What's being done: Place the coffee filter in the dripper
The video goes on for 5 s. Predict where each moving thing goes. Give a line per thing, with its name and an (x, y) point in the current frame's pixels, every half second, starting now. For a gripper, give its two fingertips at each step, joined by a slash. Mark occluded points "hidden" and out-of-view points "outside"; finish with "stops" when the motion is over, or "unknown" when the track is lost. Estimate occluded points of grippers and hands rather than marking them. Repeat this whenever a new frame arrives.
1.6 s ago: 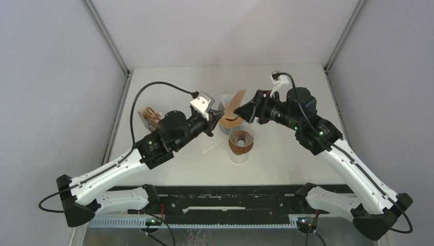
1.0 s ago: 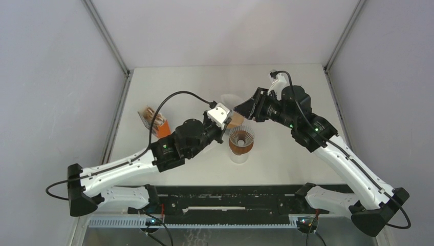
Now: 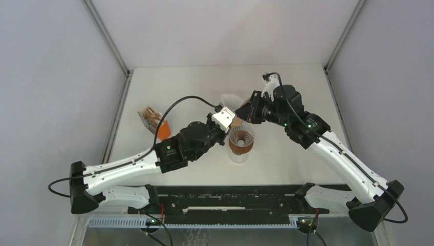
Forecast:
brown paper coffee filter: (236, 120) (237, 120) (238, 121) (241, 123) (243, 123) (244, 122) (245, 122) (244, 121) (240, 123) (237, 125) (236, 127)
robot's left gripper: (233, 120)/(233, 120) (233, 121)/(233, 121) (233, 121)/(233, 121) (236, 125)/(236, 125) (236, 127)/(236, 127) (237, 128)/(237, 128) (239, 131)/(239, 131) (231, 126)/(239, 133) (219, 114)/(231, 120) (226, 123)/(238, 125) (224, 123)/(236, 123)
robot's right gripper: (234, 113)/(235, 113) (232, 111)/(234, 111) (240, 108)/(249, 108) (238, 113)/(248, 114) (241, 119)/(249, 120) (241, 122)/(246, 122) (244, 123)/(244, 123) (245, 126)/(245, 126) (243, 130)/(243, 130) (240, 133)/(240, 133) (238, 134)/(238, 134)

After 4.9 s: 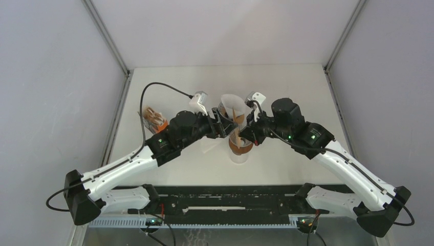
brown paper coffee filter: (236, 127) (235, 128) (234, 128) (233, 128) (234, 128) (234, 128) (230, 127) (229, 129) (226, 130) (223, 122) hidden
robot's left gripper: (224, 123)/(236, 123) (223, 124)/(233, 124) (222, 124)/(232, 124) (218, 123)/(229, 122) (221, 125)/(232, 125) (223, 127)/(232, 127) (221, 129)/(231, 129) (219, 132)/(227, 132) (223, 133)/(226, 133) (225, 126)/(225, 126) (227, 117)/(227, 117)
robot's right gripper: (238, 134)/(238, 134) (238, 136)/(238, 136) (236, 138)/(236, 138) (237, 136)/(237, 136) (237, 135)/(237, 135) (237, 133)/(237, 133) (233, 136)/(233, 136) (231, 136)/(231, 136) (230, 138)/(230, 138) (231, 134)/(231, 134) (227, 128)/(237, 120)

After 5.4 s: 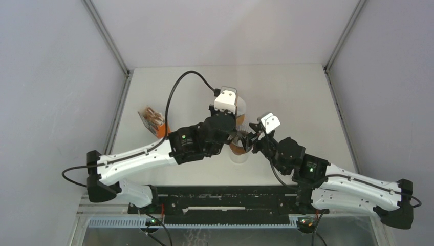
brown paper coffee filter: hidden hidden hidden hidden hidden hidden hidden hidden hidden (239, 123) (242, 132)
robot's left gripper: (233, 109)/(233, 109) (235, 108)/(235, 108) (232, 107)/(232, 107) (232, 110)/(232, 110) (228, 110)/(228, 110) (229, 114)/(229, 114) (230, 114)/(230, 114) (230, 114)/(230, 114) (230, 118)/(230, 118) (234, 120)/(234, 120) (238, 130)/(238, 130)
robot's right gripper: (238, 131)/(249, 123) (235, 125)/(247, 118) (233, 120)/(244, 114) (234, 115)/(245, 110) (241, 116)/(252, 110) (236, 113)/(247, 108) (230, 116)/(241, 111) (235, 112)/(245, 110) (234, 112)/(243, 110) (238, 118)/(242, 117) (247, 126)/(247, 126)

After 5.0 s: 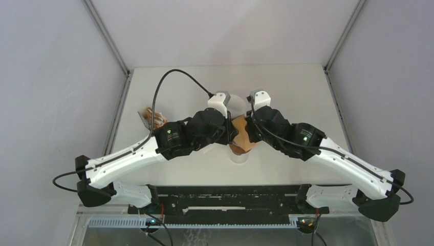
robot's left gripper: (238, 131)/(238, 131) (235, 135)/(235, 135) (239, 141)/(239, 141) (233, 138)/(236, 138) (227, 140)/(236, 141) stops
robot's right gripper: (246, 128)/(246, 128) (246, 138)/(246, 138) (248, 137)/(251, 136) (248, 134)/(252, 132) (245, 133)/(254, 129) (247, 134)/(257, 130) (241, 134)/(253, 128) (243, 130)/(255, 126) (241, 133)/(253, 128) (240, 131)/(254, 124) (241, 137)/(254, 131)

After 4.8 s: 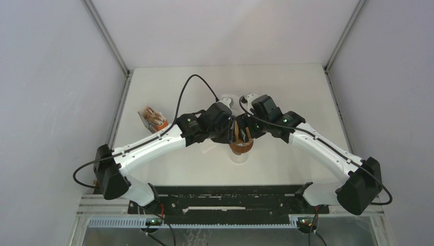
robot's right gripper: (240, 136)/(253, 130) (241, 138)/(255, 131) (242, 139)/(255, 132) (240, 135)/(255, 128) (241, 137)/(255, 130) (243, 135)/(257, 128) (247, 131)/(261, 128) stops

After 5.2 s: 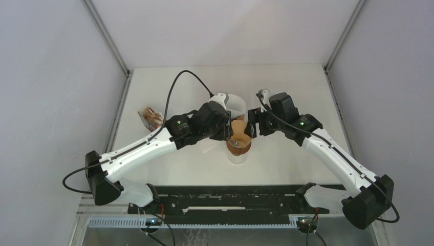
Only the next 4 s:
robot's left gripper: (225, 131)/(232, 133) (226, 135)/(232, 137) (225, 137)/(231, 138) (227, 138)/(232, 139) (227, 138)/(232, 139) (225, 138)/(233, 139) (223, 133)/(233, 135) (219, 124)/(233, 126) (205, 111)/(222, 109)
robot's right gripper: (245, 132)/(259, 127) (246, 134)/(260, 130) (245, 135)/(259, 131) (244, 136)/(258, 131) (245, 133)/(259, 129) (245, 133)/(259, 128) (245, 132)/(259, 127) (246, 129)/(259, 123) (247, 112)/(261, 108)

